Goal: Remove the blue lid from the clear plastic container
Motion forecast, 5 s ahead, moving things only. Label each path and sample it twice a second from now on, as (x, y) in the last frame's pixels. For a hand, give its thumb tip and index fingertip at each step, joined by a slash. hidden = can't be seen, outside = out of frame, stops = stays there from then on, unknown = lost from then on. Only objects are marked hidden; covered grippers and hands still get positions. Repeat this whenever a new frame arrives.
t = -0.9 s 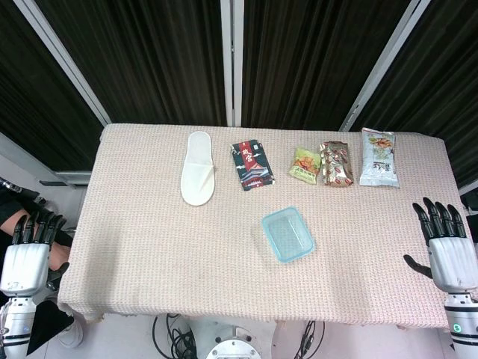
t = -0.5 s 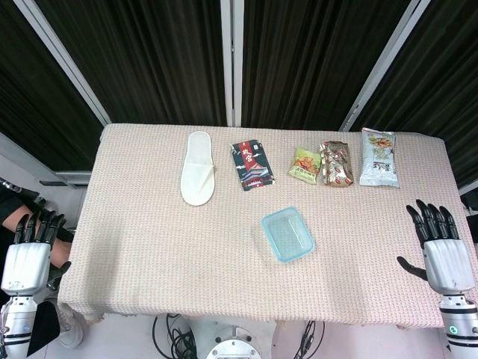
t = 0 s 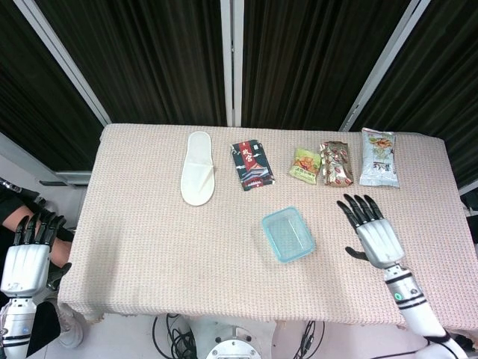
translucent blue lid: (288, 234) (272, 234) (261, 233) (259, 233) (262, 236) (266, 243) (266, 245) (266, 245) (265, 240) stops
clear plastic container: (287, 236) (271, 236) (261, 236) (259, 236) (262, 239) (265, 245) (265, 248) (265, 248) (265, 242) stops
left robot hand: (71, 264)/(64, 217) (66, 269)/(58, 219) (66, 269)/(58, 218) (69, 267)/(63, 218) (75, 264)/(70, 217) (104, 256)/(109, 210) (178, 270)/(204, 231) (240, 282)/(276, 249) (249, 265)/(277, 226) (243, 260)/(268, 216) (246, 257)/(268, 214)
right robot hand: (346, 248)/(338, 202) (293, 250)/(266, 210) (249, 271)/(219, 236) (254, 227)/(236, 214) (270, 214)/(257, 211) (292, 219)/(281, 203) (342, 218)/(342, 179) (371, 221)/(378, 177) (377, 225)/(386, 180) (375, 227)/(383, 184) (372, 231)/(379, 187)

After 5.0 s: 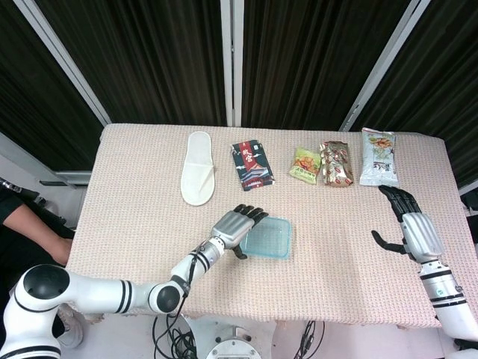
translucent blue lid: (266, 237) (264, 234) (264, 235) (264, 235) (263, 235) (263, 234) (263, 234) (264, 235) (262, 235) (263, 233) (267, 220)
left robot hand: (246, 257)/(268, 214) (247, 254)/(264, 212) (247, 255)/(264, 213) (247, 256)/(264, 214) (247, 255)/(264, 214) (246, 254)/(264, 213) (246, 254)/(264, 213) (247, 257)/(265, 215) (245, 257)/(265, 213) (237, 255)/(260, 211) (221, 246)/(242, 201)
right robot hand: (372, 231)/(379, 187) (338, 246)/(336, 204) (306, 254)/(299, 213) (285, 258)/(274, 219) (282, 258)/(271, 218) (281, 256)/(271, 216) (282, 255)/(274, 214) (282, 251)/(278, 231) (281, 247)/(279, 242) (283, 245)/(280, 240) (287, 233)/(284, 228)

